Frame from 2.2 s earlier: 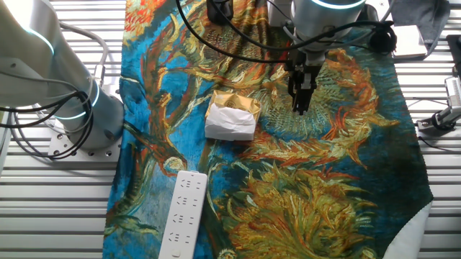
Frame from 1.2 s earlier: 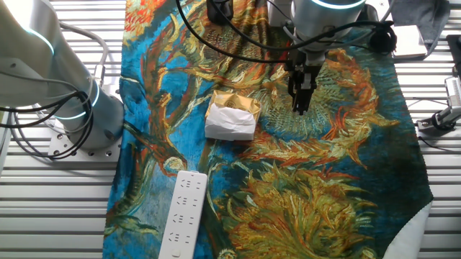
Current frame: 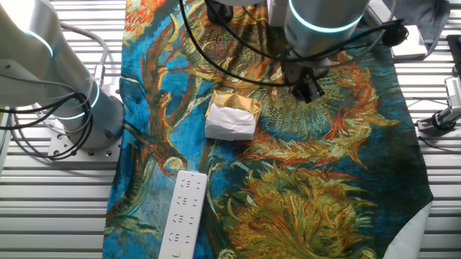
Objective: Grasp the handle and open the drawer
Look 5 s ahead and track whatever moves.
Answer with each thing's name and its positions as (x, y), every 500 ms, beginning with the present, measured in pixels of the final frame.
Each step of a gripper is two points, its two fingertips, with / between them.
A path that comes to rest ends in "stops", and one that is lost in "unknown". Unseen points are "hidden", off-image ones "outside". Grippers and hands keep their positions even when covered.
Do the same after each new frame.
gripper: (292, 92)/(295, 95) (294, 93)/(294, 93) (296, 92)/(296, 92) (305, 88)/(305, 88) (317, 84)/(317, 84) (316, 83)/(316, 83) (317, 79)/(317, 79) (316, 76)/(316, 76) (317, 80)/(317, 80) (314, 80)/(321, 81) (312, 77)/(326, 79)

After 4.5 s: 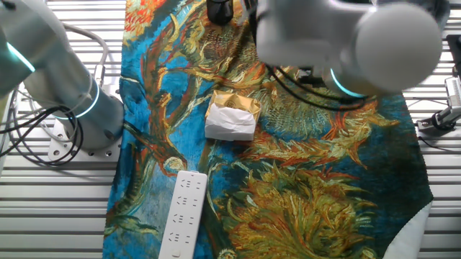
gripper: (314, 80)/(320, 81) (313, 78)/(324, 79) (309, 75)/(324, 76) (306, 72)/(321, 74) (306, 72)/(320, 73) (306, 72)/(320, 72) (306, 73)/(321, 72) (306, 73)/(320, 72) (306, 73)/(320, 72) (306, 73)/(320, 72) (310, 68)/(324, 67)

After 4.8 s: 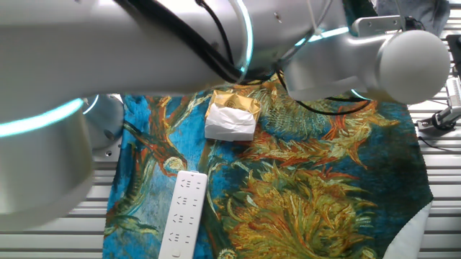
gripper: (306, 73)/(320, 71) (310, 65)/(324, 64) (308, 56)/(321, 56) (304, 49)/(318, 48) (301, 41)/(314, 41) (299, 36)/(312, 36) (297, 31)/(310, 32) (296, 27)/(309, 28) (295, 24)/(309, 25) stops

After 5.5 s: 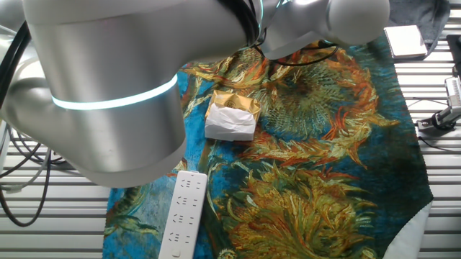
white plastic drawer: hidden hidden hidden hidden hidden hidden hidden (301, 20) (302, 23) (302, 26) (303, 29)
gripper: (295, 20)/(308, 21) (296, 20)/(307, 21) (298, 20)/(305, 21) (298, 20)/(305, 21) (298, 21)/(306, 22) (298, 25)/(306, 25) (299, 28)/(306, 28) (299, 31)/(306, 31) (299, 34)/(306, 34) (299, 37)/(306, 37) (298, 39)/(306, 38)

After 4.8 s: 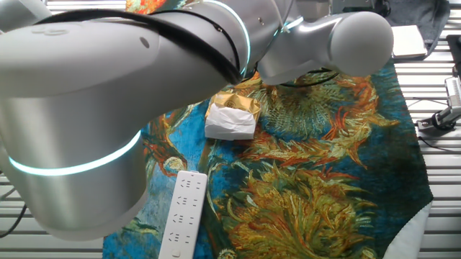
white plastic drawer: (303, 28) (303, 31) (304, 34) (304, 37) (304, 38) stops
gripper: (299, 37)/(306, 37) (298, 39)/(306, 39) (298, 42)/(305, 42) (298, 45)/(305, 45) (297, 47)/(304, 47) (297, 49)/(304, 48) (297, 49)/(304, 49) (297, 50)/(304, 49) (297, 50)/(304, 50) (297, 50)/(304, 50) (292, 49)/(310, 48)

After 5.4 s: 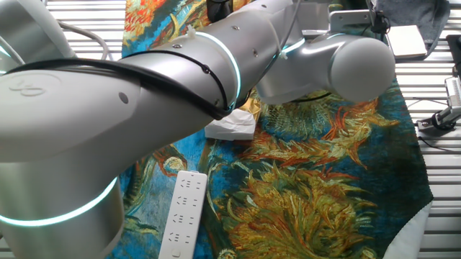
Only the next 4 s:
gripper: (291, 48)/(311, 47) (294, 48)/(308, 47) (297, 48)/(305, 48) (297, 49)/(305, 48) (297, 49)/(305, 49) (297, 49)/(305, 48) (294, 44)/(306, 45) (291, 45)/(314, 46) (297, 54)/(324, 54)

